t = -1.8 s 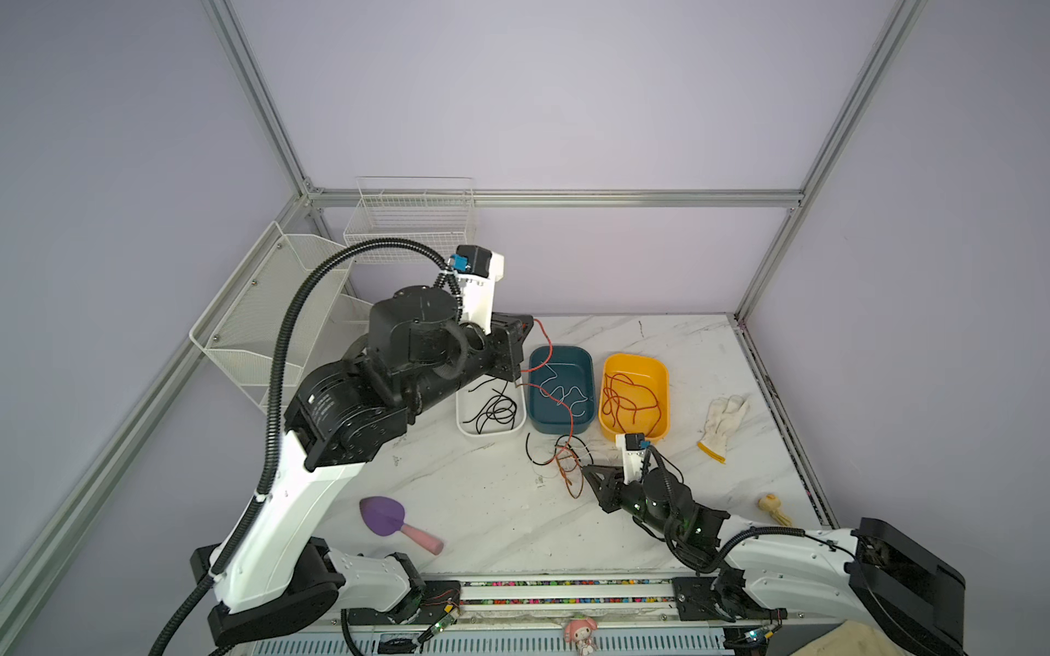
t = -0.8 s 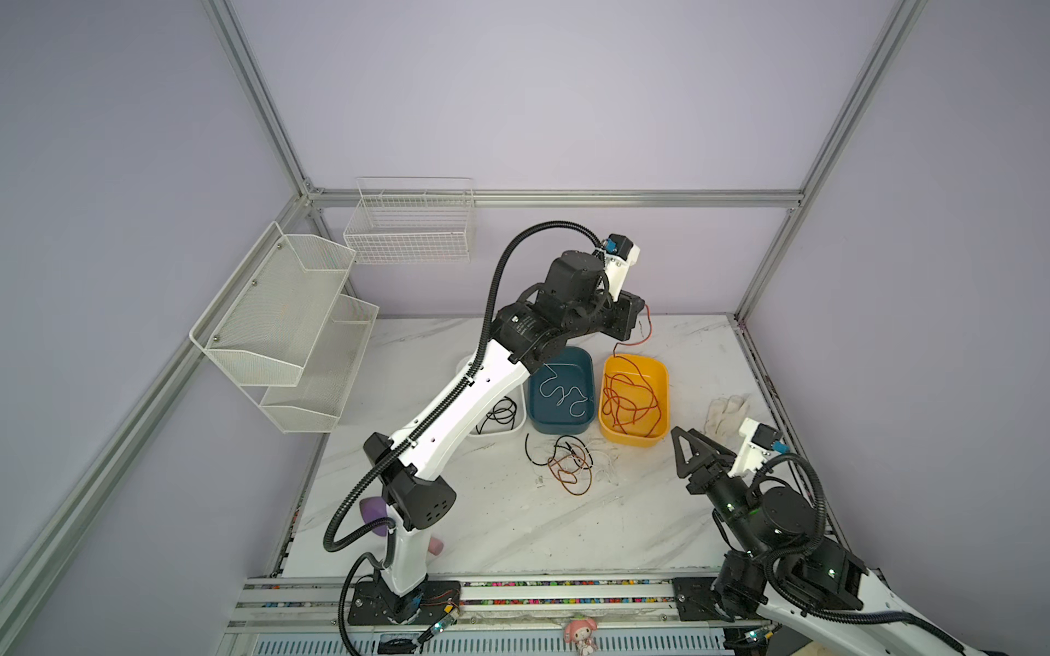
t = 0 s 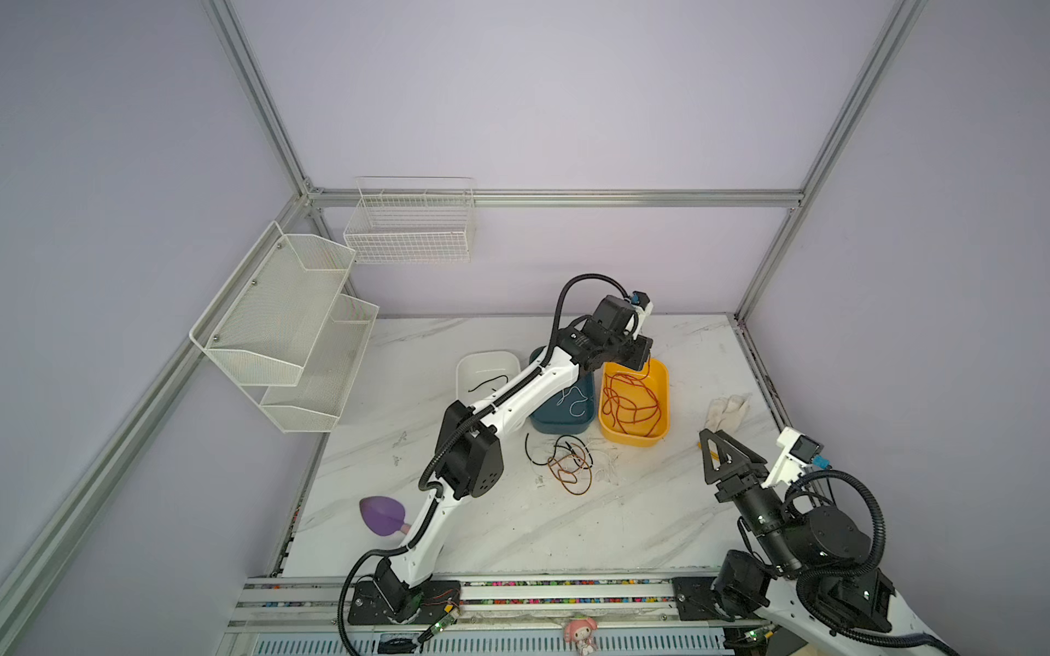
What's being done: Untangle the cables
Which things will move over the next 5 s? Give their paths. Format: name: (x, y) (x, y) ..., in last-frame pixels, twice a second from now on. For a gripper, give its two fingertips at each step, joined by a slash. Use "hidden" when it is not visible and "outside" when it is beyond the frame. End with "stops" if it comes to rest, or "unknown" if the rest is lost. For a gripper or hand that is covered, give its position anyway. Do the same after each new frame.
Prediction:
robot's left gripper: (649, 348)/(650, 349) (652, 372)/(653, 372) (642, 395)/(645, 395) (636, 395)/(650, 400) (630, 390)/(654, 399) (637, 365)/(673, 380) (600, 319)/(639, 329) (522, 329)/(565, 339) (455, 361)/(504, 371) (443, 359)/(494, 369) (445, 359)/(496, 370)
robot's right gripper: (700, 431)/(714, 432) (697, 432)/(711, 433) (694, 432)/(708, 433) (691, 433)/(706, 434) (690, 433)/(705, 434) (687, 433)/(703, 433) (653, 434)/(673, 433) (584, 454)/(604, 447) (570, 464)/(585, 457) (572, 452)/(582, 448) (574, 446)/(581, 445)

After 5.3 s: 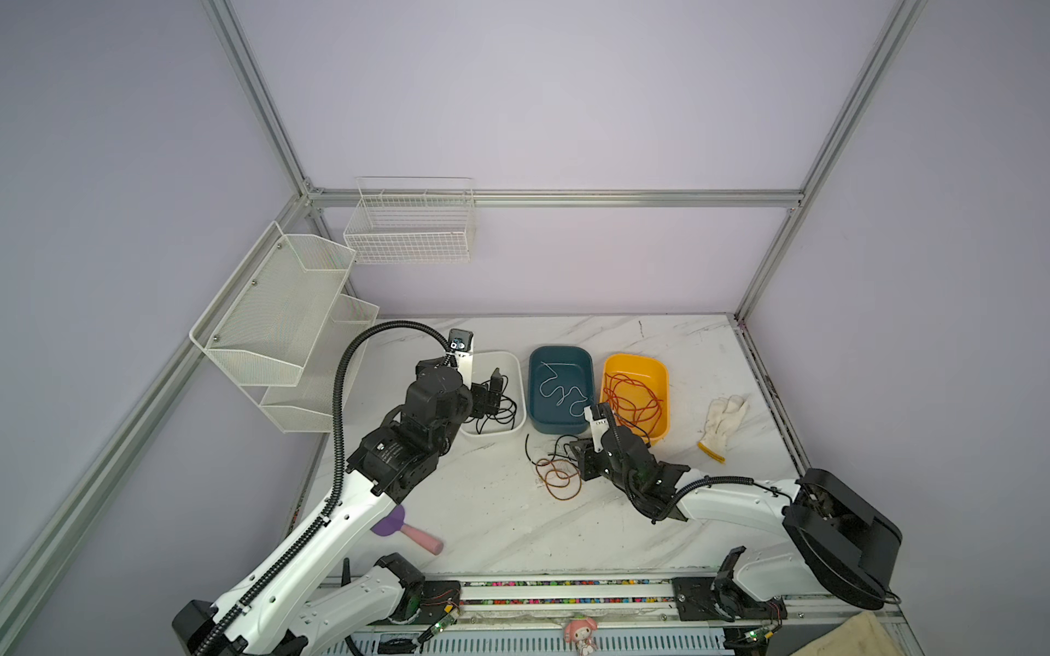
red cable: (559, 476) (559, 476) (559, 476) (559, 476) (559, 476) (559, 476) (559, 476) (555, 472) (555, 456) (580, 426) (616, 401)
robot's right gripper: (571, 444)/(578, 442) (573, 452)/(580, 450) (571, 456)/(577, 454) (573, 454)/(575, 454) (572, 447)/(573, 447) (565, 445)/(580, 442) (571, 453)/(581, 450) (576, 445)/(577, 444) (573, 425)/(574, 424) (600, 393)/(601, 393) (661, 361)/(662, 362)

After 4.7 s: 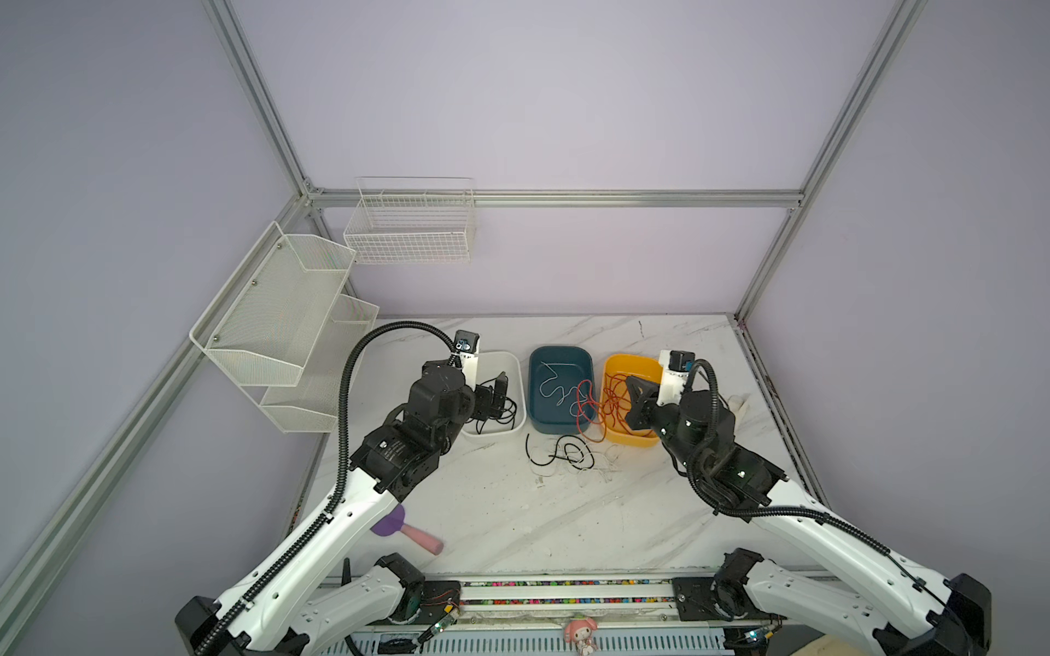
red cable: (597, 408) (628, 397) stops
robot's right gripper: (628, 378)/(630, 378) (666, 364)/(667, 365) (662, 375)/(663, 376) (653, 382)/(656, 384) (649, 375)/(658, 381) (628, 386)/(646, 394) (610, 430)/(629, 435) (603, 457)/(622, 463) (603, 463)/(616, 467) (610, 461)/(611, 461) (613, 441)/(614, 442)

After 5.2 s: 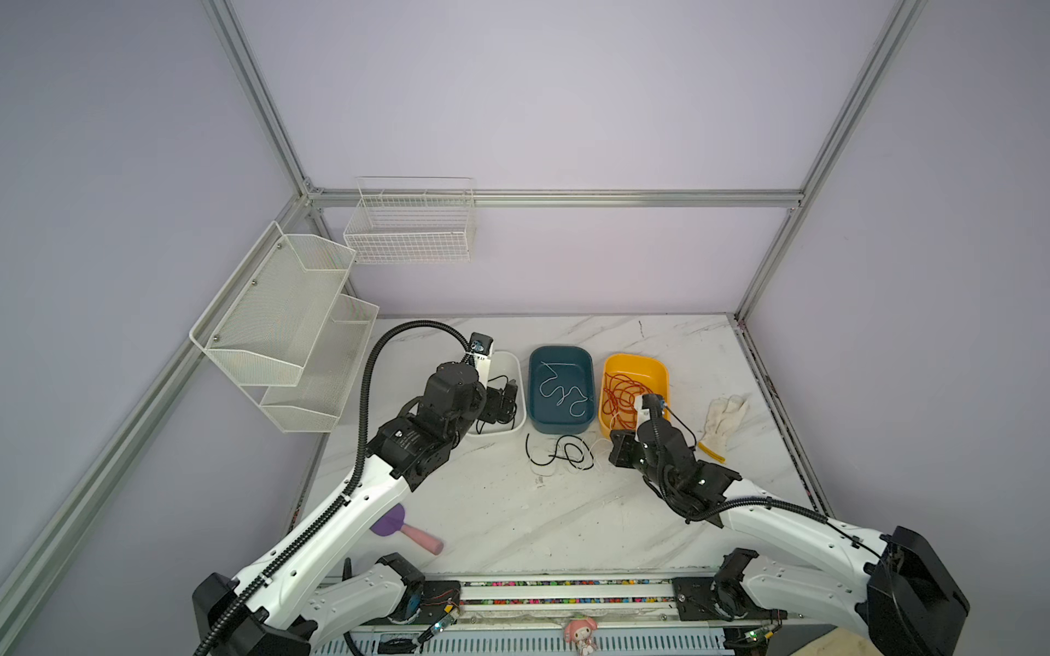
black cable: (559, 451) (570, 457) (574, 456) (577, 454) (581, 452) (587, 447) (592, 442) (592, 442) (588, 440) (582, 440) (578, 440)
white cable: (596, 453) (599, 433) (596, 417) (594, 402) (592, 388) (592, 382) stops
robot's left gripper: (467, 368)/(513, 382) (467, 368)/(513, 382) (467, 368)/(513, 383) (476, 374)/(520, 390) (522, 410)/(556, 431) (561, 438)/(587, 461) (572, 448)/(593, 464) (571, 439)/(597, 456) (576, 442)/(596, 452) (581, 444)/(591, 449) (585, 446)/(586, 447)
robot's right gripper: (612, 433)/(613, 433) (610, 406)/(611, 406) (607, 381)/(608, 381) (602, 372)/(602, 371) (602, 354)/(602, 354) (605, 340)/(606, 340) stops

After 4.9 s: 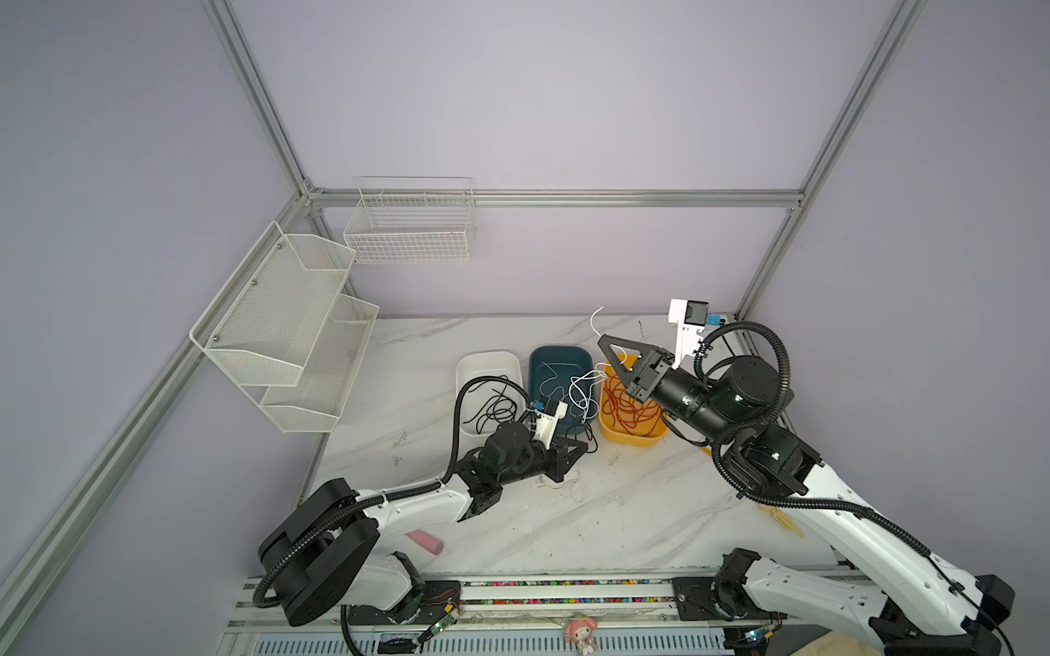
black cable: (577, 440) (579, 446) (586, 461) (593, 470) (607, 469) (604, 471) (589, 474) (550, 471) (518, 476) (501, 478) (499, 460)
white cable: (587, 379) (584, 374) (576, 376) (583, 386) (587, 397) (607, 389) (622, 397) (625, 400) (652, 386) (663, 356) (620, 337)
robot's left gripper: (584, 446)/(587, 447) (588, 454)/(589, 455) (593, 472)/(594, 473) (598, 489)/(599, 490) (615, 483)/(616, 483) (611, 485)/(611, 486) (595, 489)/(595, 490) (558, 487)/(558, 488) (520, 489)/(522, 491) (518, 490)/(519, 491) (516, 468)/(517, 469)
robot's right gripper: (600, 340)/(601, 340) (598, 336)/(598, 336) (589, 338)/(589, 338) (598, 348)/(598, 349) (605, 364)/(605, 364) (622, 357)/(623, 358) (651, 343)/(651, 343) (692, 339)/(693, 340) (714, 343)/(714, 343) (693, 321)/(694, 321) (633, 308)/(633, 308)

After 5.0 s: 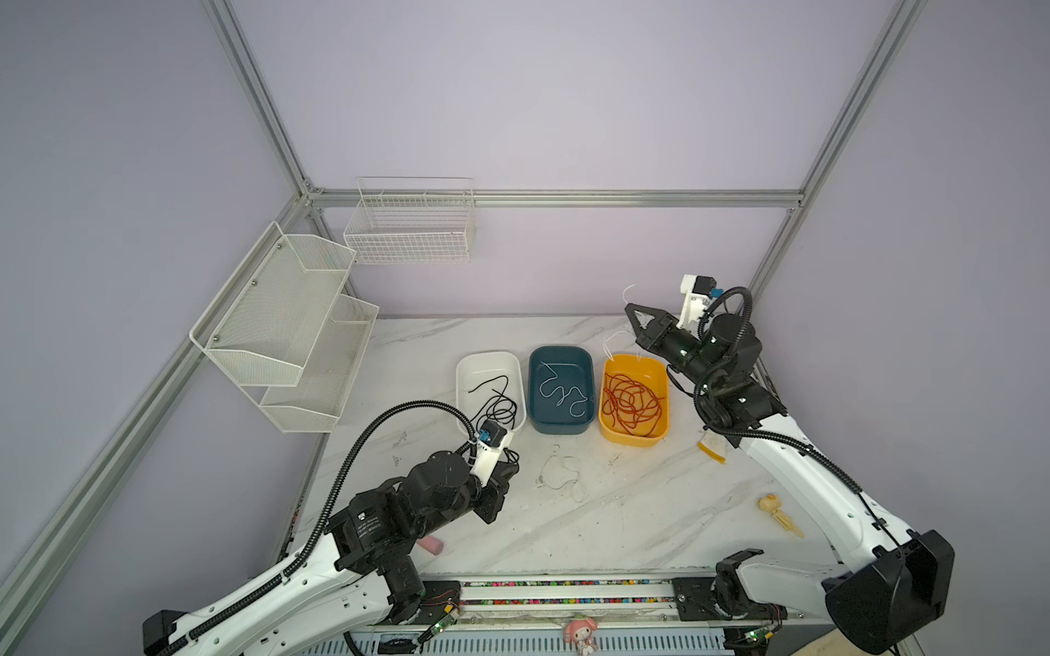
black cable: (499, 459) (486, 451) (483, 446) (482, 444) (482, 444) (482, 444) (482, 444) (484, 444) stops
white cable: (617, 336) (579, 356) (561, 360) (549, 362) (553, 367) (557, 382) (555, 387) stops
robot's left gripper: (515, 467)/(516, 468) (501, 454)/(502, 455) (496, 448)/(497, 449) (497, 448)/(498, 449) stops
robot's right gripper: (627, 307)/(628, 307) (584, 313)/(585, 313) (560, 324)/(561, 324) (552, 327)/(552, 327) (551, 329)/(552, 329) (550, 352)/(551, 352) (553, 367)/(554, 367) (555, 375)/(559, 375) (556, 378)/(567, 378) (560, 359)/(576, 361) (582, 350)/(617, 353)

